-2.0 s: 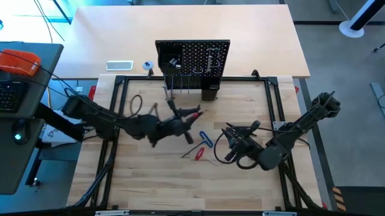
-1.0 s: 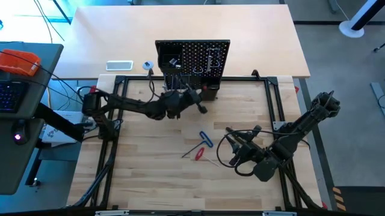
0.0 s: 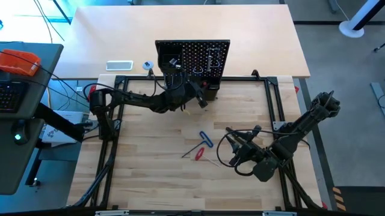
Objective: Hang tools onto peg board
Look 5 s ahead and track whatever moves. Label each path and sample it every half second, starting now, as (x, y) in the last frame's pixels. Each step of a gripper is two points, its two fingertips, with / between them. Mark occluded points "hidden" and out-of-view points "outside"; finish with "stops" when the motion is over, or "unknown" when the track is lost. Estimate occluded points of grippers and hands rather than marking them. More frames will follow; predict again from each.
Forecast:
robot's left gripper: (208, 80)/(209, 82) (208, 82)/(210, 84) (208, 81)/(210, 85) (208, 84)/(212, 89) (206, 88)/(209, 94) (206, 115)/(207, 122) (205, 140)/(204, 146) (207, 148)/(206, 154) (206, 150)/(205, 156) (203, 150)/(202, 155) (201, 147)/(200, 152)
robot's right gripper: (225, 135)/(229, 129) (225, 134)/(229, 129) (225, 134)/(229, 129) (226, 136)/(229, 131) (227, 144)/(229, 138) (233, 161)/(234, 155) (252, 166)/(253, 161) (257, 160)/(258, 155) (255, 159)/(256, 155) (253, 158)/(254, 157) (250, 160)/(250, 160)

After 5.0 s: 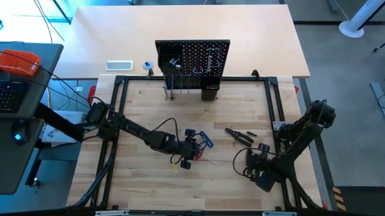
small black bin: (251, 157) (247, 154) (243, 151) (240, 147) (237, 142) (231, 134) (221, 123) (211, 113) (203, 94) (198, 110) (197, 143)
robot's left gripper: (201, 147)/(200, 152) (201, 147)/(200, 151) (197, 143)/(197, 147) (189, 137)/(190, 141) (172, 126)/(173, 131) (167, 126)/(168, 130) (167, 129)/(168, 133) (167, 129)/(167, 134) (167, 129)/(167, 133) (165, 123)/(166, 128) (180, 130)/(178, 138)
robot's right gripper: (250, 160)/(250, 160) (247, 158)/(247, 158) (243, 158)/(243, 158) (240, 153)/(240, 153) (237, 149)/(237, 149) (231, 142)/(231, 142) (223, 132)/(223, 132) (210, 120)/(210, 120) (201, 97)/(201, 97) (201, 126)/(201, 126) (203, 148)/(203, 148)

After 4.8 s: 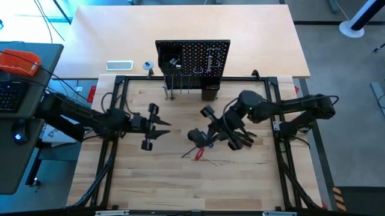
small black bin: (196, 137) (198, 152) (200, 164) (199, 165) (197, 166) (193, 160) (191, 156) (191, 152) (191, 149) (194, 145) (197, 137)
robot's left gripper: (171, 126)/(170, 131) (185, 128)/(180, 140) (184, 137)/(177, 149) (185, 142)/(178, 153) (190, 147)/(181, 157) (192, 146)/(183, 156) (199, 145)/(192, 154) (195, 149)/(194, 150) (195, 148)/(195, 148) (198, 144)/(197, 144) (200, 135)/(200, 136)
robot's right gripper: (205, 145)/(205, 145) (206, 155)/(206, 155) (209, 170)/(209, 170) (207, 170)/(207, 170) (206, 171)/(206, 171) (201, 168)/(201, 168) (194, 161)/(194, 161) (192, 156)/(192, 156) (195, 155)/(195, 155) (202, 151)/(201, 150) (202, 147)/(201, 142)

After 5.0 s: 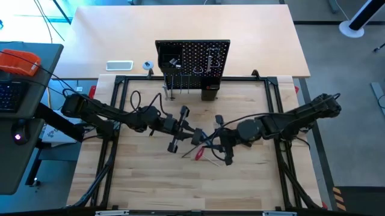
small black bin: (197, 137) (195, 135) (190, 140) (186, 144) (182, 148) (183, 147) (186, 145) (193, 138) (202, 131) (210, 100) (215, 75)
robot's left gripper: (200, 135)/(200, 136) (198, 133)/(198, 133) (187, 144)/(186, 144) (185, 146)/(185, 147) (185, 147)/(185, 147) (186, 147)/(185, 148) (191, 143)/(189, 145) (193, 137)/(188, 143) (196, 132)/(191, 139) (195, 148)/(190, 155) (194, 162)/(189, 168)
robot's right gripper: (202, 147)/(201, 142) (206, 141)/(206, 136) (203, 145)/(203, 135) (195, 150)/(193, 139) (191, 154)/(187, 140) (186, 151)/(184, 141) (186, 149)/(185, 140) (194, 150)/(192, 141) (202, 140)/(202, 131) (211, 105)/(214, 98) (217, 83)/(220, 77)

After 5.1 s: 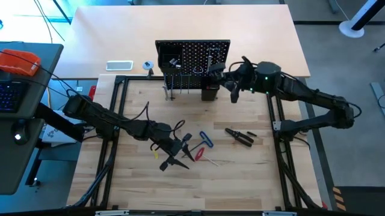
small black bin: (217, 71) (218, 67) (219, 62) (220, 58) stops
robot's right gripper: (218, 82)/(220, 76) (220, 76)/(222, 70) (217, 71)/(220, 66) (221, 69)/(224, 64) (221, 69)/(224, 64) (217, 68)/(220, 63) (221, 65)/(224, 60) (220, 66)/(223, 61) (220, 65)/(224, 59) (226, 69)/(232, 62) (240, 95)/(244, 87)

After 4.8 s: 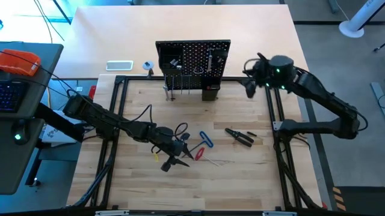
black pliers: (239, 137) (239, 137) (239, 137) (239, 137) (238, 137) (238, 138) (225, 139) (215, 139) (213, 138) (211, 138) (207, 138)
robot's left gripper: (194, 160)/(190, 166) (192, 159)/(190, 165) (195, 150)/(194, 156) (195, 144)/(195, 150) (195, 142)/(195, 149) (197, 142)/(197, 149) (199, 140)/(199, 146) (191, 126)/(192, 133) (170, 122)/(170, 130) (161, 123)/(160, 130) (169, 128)/(168, 135)
robot's right gripper: (236, 80)/(241, 73) (239, 115)/(242, 107) (227, 142)/(229, 134) (230, 147)/(233, 139) (239, 146)/(242, 138) (241, 144)/(241, 142) (228, 145)/(229, 143) (220, 145)/(220, 143) (217, 145)/(217, 142) (215, 143)/(215, 141) (213, 142)/(213, 140)

